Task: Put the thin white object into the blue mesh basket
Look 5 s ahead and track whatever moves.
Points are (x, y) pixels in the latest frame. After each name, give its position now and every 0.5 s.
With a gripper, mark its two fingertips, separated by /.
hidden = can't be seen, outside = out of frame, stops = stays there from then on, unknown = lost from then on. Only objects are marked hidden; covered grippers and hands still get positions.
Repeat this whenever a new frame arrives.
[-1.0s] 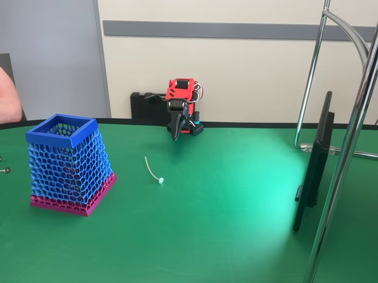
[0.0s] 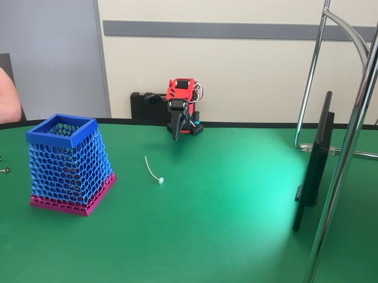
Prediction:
thin white curved stick with round head: (152, 172) (152, 172) (152, 172) (152, 172) (152, 172) (152, 172) (152, 172) (152, 172) (152, 172) (154, 170) (149, 158)
gripper: (175, 141)/(175, 141) (175, 144)/(175, 144) (169, 143)/(169, 143) (160, 151)/(160, 151) (158, 161)/(158, 161) (157, 172)/(150, 173) (160, 177)/(154, 180) (161, 180)/(155, 182) (162, 180)/(156, 183) (162, 179)/(161, 180) (162, 169)/(161, 169)

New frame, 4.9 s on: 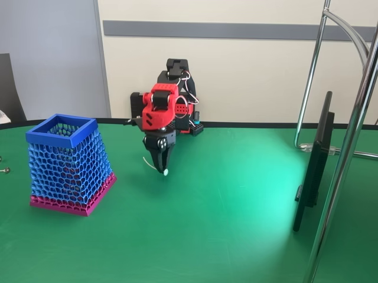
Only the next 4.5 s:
thin white curved stick with round head: (155, 167) (128, 122) (104, 98) (83, 105) (70, 113) (77, 119) hidden hidden hidden hidden
gripper: (163, 174)/(162, 174) (151, 126)/(151, 126) (118, 84)/(118, 83) (72, 80)/(72, 79) (66, 98)/(66, 97) (72, 102)/(64, 93) (78, 95)/(71, 85) (123, 108)/(118, 100) (154, 123)/(152, 117) (170, 135)/(169, 130)

